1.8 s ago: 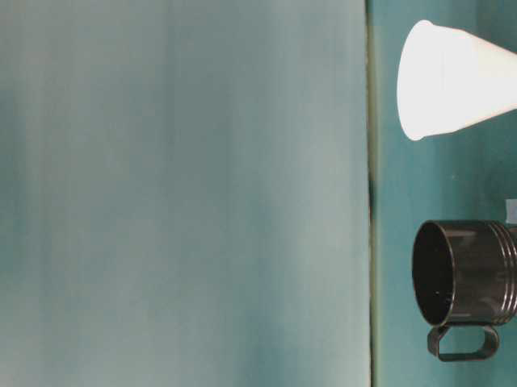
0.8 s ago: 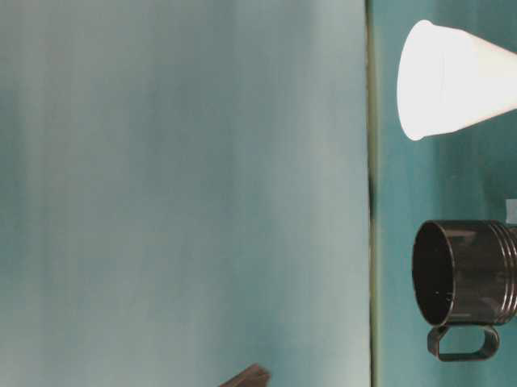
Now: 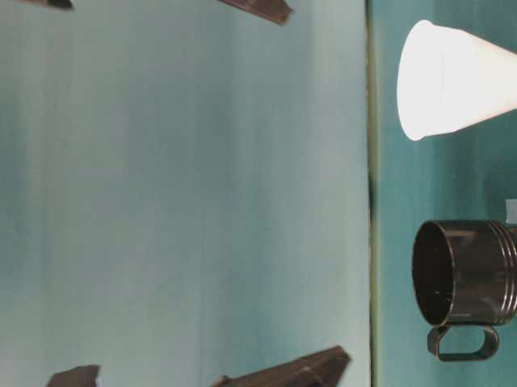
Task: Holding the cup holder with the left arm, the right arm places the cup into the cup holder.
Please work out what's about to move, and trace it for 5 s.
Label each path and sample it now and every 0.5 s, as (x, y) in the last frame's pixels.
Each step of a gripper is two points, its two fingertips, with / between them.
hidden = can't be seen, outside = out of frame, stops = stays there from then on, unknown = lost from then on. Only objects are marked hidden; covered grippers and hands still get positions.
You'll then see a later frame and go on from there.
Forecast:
robot's left gripper: (323, 352)/(324, 353) (367, 341)/(368, 342) (360, 331)/(361, 332) (353, 326)/(380, 348) (376, 316)/(423, 351) (424, 321)/(480, 357) (446, 324)/(507, 359) (450, 317)/(510, 347) (453, 316)/(513, 346) (452, 315)/(512, 344) (451, 312)/(508, 339)
robot's right gripper: (281, 20)/(281, 20) (322, 52)/(322, 52) (336, 52)/(335, 52) (355, 69)/(334, 65) (360, 87)/(337, 81) (390, 84)/(362, 79) (415, 87)/(382, 81) (440, 88)/(403, 82) (439, 88)/(403, 82) (438, 90)/(402, 84) (436, 93)/(400, 86)

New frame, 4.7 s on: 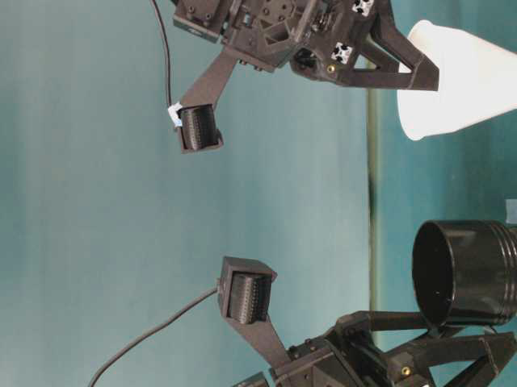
white paper cup: (457, 81) (457, 79) (456, 80) (435, 83) (401, 86) (336, 79) (258, 56) (192, 61) (186, 83) (236, 109) (282, 124)
black cup holder with handle: (474, 278) (472, 278) (470, 275) (457, 266) (439, 254) (425, 237) (420, 225) (418, 205) (410, 181) (400, 161) (395, 150)
robot's left gripper: (449, 311)/(508, 339) (461, 318)/(503, 338) (473, 327)/(489, 335) (461, 321)/(476, 329) (434, 307)/(447, 313) (420, 290)/(433, 297) (416, 285)/(430, 291) (414, 259)/(427, 265) (405, 238)/(418, 242) (396, 215)/(408, 218) (389, 208)/(401, 210)
robot's right gripper: (436, 92)/(400, 86) (437, 91)/(406, 85) (421, 91)/(418, 90) (415, 93)/(413, 93) (367, 96)/(367, 95) (315, 82)/(315, 81) (230, 54)/(231, 54) (180, 58)/(181, 57) (178, 79)/(179, 78) (226, 107)/(227, 107) (259, 114)/(260, 113)

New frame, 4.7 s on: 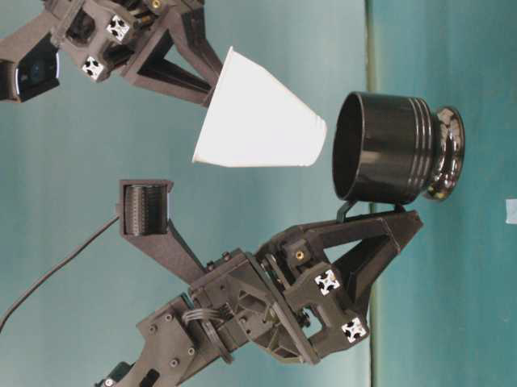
white paper cup: (257, 119) (300, 127) (338, 134) (354, 134) (358, 132) (361, 128) (357, 123) (385, 141) (409, 144) (432, 146) (446, 150)
black cup holder with handle: (396, 152) (394, 148) (393, 145) (398, 143) (395, 140) (392, 137) (389, 131) (420, 148) (444, 150) (468, 153) (482, 157)
robot's left gripper: (393, 211)/(405, 214) (389, 207)/(401, 210) (386, 204)/(398, 206) (385, 202)/(397, 204) (385, 202)/(397, 204) (382, 198)/(394, 200) (382, 192)/(393, 193) (417, 212)/(431, 213) (436, 218)/(449, 219) (473, 216)/(488, 216) (480, 223)/(496, 224)
robot's right gripper: (238, 111)/(239, 110) (279, 117)/(280, 115) (309, 132)/(309, 131) (323, 132)/(323, 131) (320, 134)/(321, 132) (308, 158)/(317, 122) (282, 157)/(296, 123) (264, 109)/(284, 82) (271, 96)/(291, 69) (275, 94)/(294, 68) (276, 94)/(294, 67)

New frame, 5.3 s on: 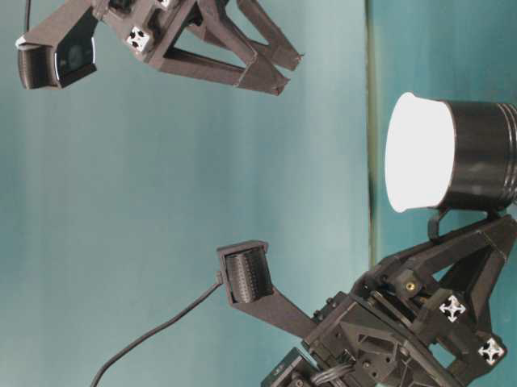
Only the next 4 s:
robot's left gripper: (482, 226)/(498, 226) (468, 229)/outside (468, 231)/outside (437, 234)/(487, 240) (421, 265)/(468, 277) (379, 289)/(417, 307) (379, 294)/(416, 313) (379, 293)/(417, 314) unknown

